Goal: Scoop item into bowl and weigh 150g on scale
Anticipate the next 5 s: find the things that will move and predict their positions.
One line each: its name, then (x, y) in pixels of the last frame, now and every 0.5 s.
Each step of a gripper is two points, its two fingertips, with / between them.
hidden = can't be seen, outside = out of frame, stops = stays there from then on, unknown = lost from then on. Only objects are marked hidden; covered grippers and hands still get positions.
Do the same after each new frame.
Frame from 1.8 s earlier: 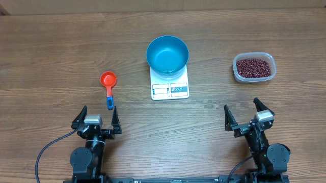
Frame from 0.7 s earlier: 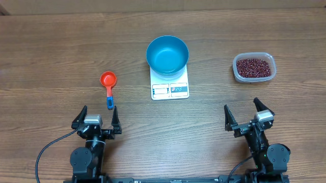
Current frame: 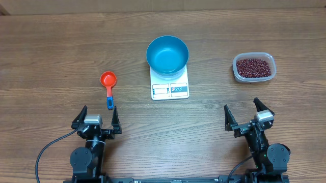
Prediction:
robot's left gripper: (87, 107)/(115, 107) (87, 107)/(115, 107) (86, 107)/(114, 107) (88, 106)/(116, 107) (87, 105)/(115, 107) (85, 105)/(115, 106) (85, 104)/(115, 106) (88, 93)/(117, 96) (95, 75)/(122, 80) (102, 61)/(127, 64) (89, 53)/(114, 52)

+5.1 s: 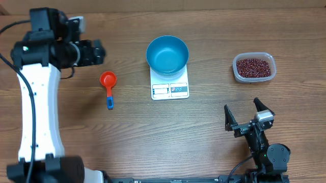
red measuring scoop with blue handle tip: (108, 87) (108, 87) (108, 87) (110, 84) (114, 75) (118, 65) (140, 60) (162, 54) (171, 50) (181, 53) (192, 59)
robot's left gripper: (81, 57)/(103, 53) (77, 74)/(93, 68) (91, 77)/(101, 74) (100, 77)/(109, 75) (104, 80)/(105, 79) (107, 76)/(107, 76) (132, 53)/(132, 53) (154, 46)/(155, 46) (163, 40)/(164, 40) (178, 48)/(178, 48) (181, 57)/(181, 57)
robot's right gripper: (227, 106)/(254, 99) (227, 106)/(254, 99) (227, 106)/(254, 99) (227, 106)/(254, 99) (227, 106)/(254, 99) (227, 106)/(254, 99) (227, 106)/(254, 99) (212, 120)/(233, 101) (215, 112)/(230, 98) (211, 80)/(218, 80) (203, 73)/(209, 76)

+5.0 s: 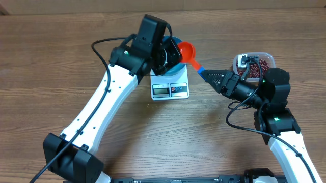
red measuring scoop with blue handle tip: (192, 59) (197, 64) (202, 68) (202, 68) (202, 69) (207, 71) (231, 76) (252, 79) (256, 83) (260, 86) (260, 87)
robot's left gripper: (181, 57)/(181, 57) (189, 66)/(189, 66) (188, 67)/(188, 66) (187, 66)/(188, 66) (183, 69)/(190, 62) (164, 61)/(179, 53) (159, 57)/(176, 58) (171, 65)/(174, 66) (170, 73)/(170, 73) (173, 89)/(173, 89) (175, 88)/(175, 88)
robot's right gripper: (203, 73)/(209, 76) (205, 72)/(207, 74) (206, 71)/(208, 74) (206, 72)/(207, 73) (206, 73)/(207, 73) (212, 74)/(212, 74) (233, 78)/(234, 78) (253, 82)/(254, 82) (258, 87)/(259, 87) stops

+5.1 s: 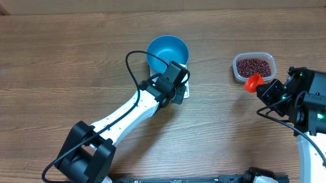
robot's left gripper: (175, 89)/(175, 89) (177, 86)/(177, 86) (175, 86)/(175, 86) (174, 86)/(174, 86) (174, 87)/(174, 87) (173, 87)/(173, 87) (174, 86)/(174, 86) (179, 86)/(179, 86) (176, 88)/(176, 88) (158, 86)/(158, 86) (143, 96)/(143, 96)

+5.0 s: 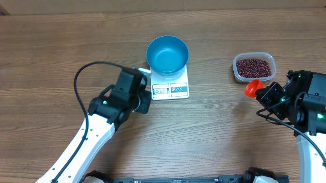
robot's left gripper: (143, 96)/(143, 96) (143, 102)/(143, 102) (145, 101)/(145, 101) (147, 98)/(148, 99) (144, 97)/(144, 97) (141, 107)/(146, 109) (133, 104)/(155, 116) (134, 107)/(155, 118) (135, 103)/(156, 116) (139, 98)/(161, 114) (134, 97)/(158, 110)

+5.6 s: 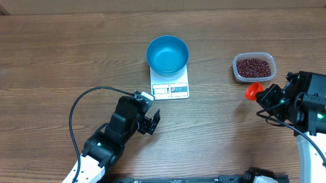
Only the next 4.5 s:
red measuring scoop with blue handle tip: (260, 95) (260, 95) (260, 95) (260, 95) (260, 95) (260, 95) (260, 95) (265, 81) (268, 70) (270, 59)
robot's left gripper: (135, 98)/(158, 111) (136, 101)/(158, 114) (137, 104)/(158, 117) (137, 106)/(157, 118) (139, 99)/(160, 112) (141, 93)/(163, 106) stops
robot's right gripper: (258, 96)/(258, 96) (258, 96)/(258, 96) (258, 96)/(258, 96) (258, 96)/(258, 96) (258, 96)/(258, 96) (258, 96)/(258, 96) (258, 96)/(258, 96) (263, 87)/(263, 87) (273, 57)/(273, 57) (272, 59)/(272, 59)

